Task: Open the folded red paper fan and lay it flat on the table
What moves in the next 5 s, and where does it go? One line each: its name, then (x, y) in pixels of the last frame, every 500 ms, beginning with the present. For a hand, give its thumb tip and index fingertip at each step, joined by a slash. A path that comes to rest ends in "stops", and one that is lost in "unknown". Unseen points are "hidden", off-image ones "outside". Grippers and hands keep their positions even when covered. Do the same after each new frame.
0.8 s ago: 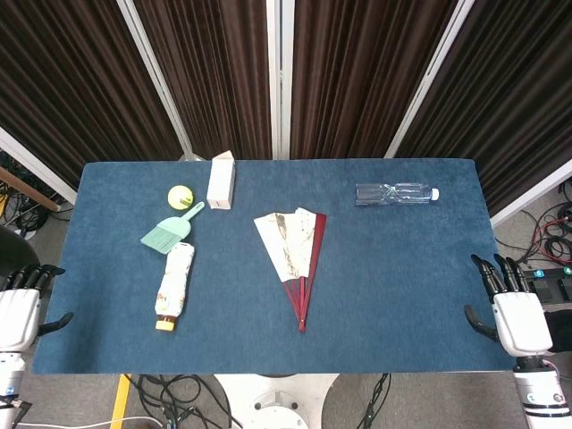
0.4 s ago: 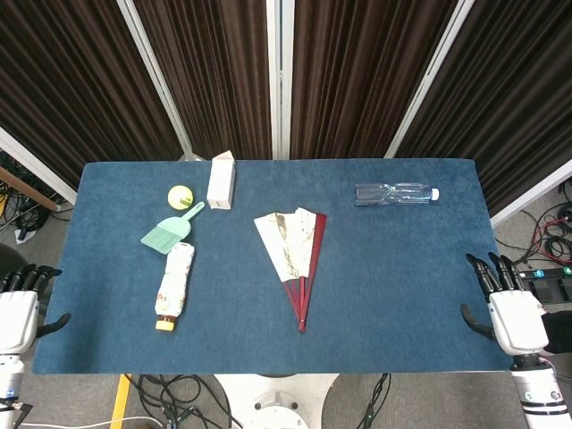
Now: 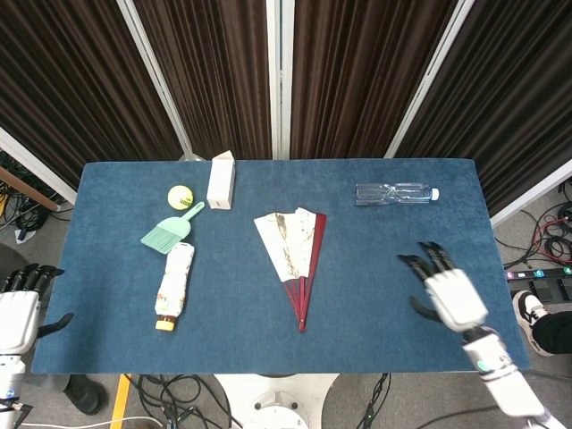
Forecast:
red paper folding fan: (293, 254) (293, 254) (291, 253) (288, 252) (284, 250) (290, 261) (279, 253) (266, 246) (259, 243) (275, 234) (284, 229)
left robot hand: (72, 315)/(64, 272) (72, 316)/(63, 273) (73, 317)/(63, 274) (76, 315)/(67, 272) (93, 304)/(88, 261) (171, 281)/(171, 238) (236, 275)/(238, 233) (263, 264)/(261, 231) (253, 252)/(247, 237) (217, 253)/(222, 244) (198, 248)/(202, 240)
right robot hand: (411, 298)/(399, 256) (337, 280)/(323, 248) (316, 270)/(303, 245) (306, 262)/(295, 245) (294, 256)/(285, 246) (298, 253)/(289, 244) (292, 241)/(283, 233) (282, 236)/(273, 227) (275, 235)/(267, 227) (299, 237)/(291, 227) (333, 243)/(324, 229)

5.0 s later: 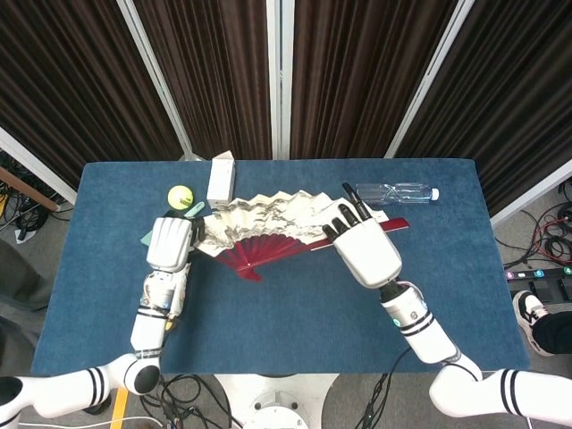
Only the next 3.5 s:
red paper folding fan: (284, 229) (297, 231) (308, 238) (315, 244) (319, 253) (316, 264) stops
left robot hand: (198, 248)/(202, 240) (194, 249)/(200, 243) (204, 253)/(208, 246) (220, 261)/(228, 234) (234, 272)/(248, 230) (228, 283)/(245, 234) (161, 278)/(161, 222) (89, 281)/(73, 231)
right robot hand: (333, 243)/(324, 229) (361, 251)/(352, 236) (373, 256)/(365, 240) (380, 265)/(369, 232) (390, 280)/(376, 230) (408, 295)/(394, 237) (432, 285)/(429, 227) (455, 284)/(462, 229)

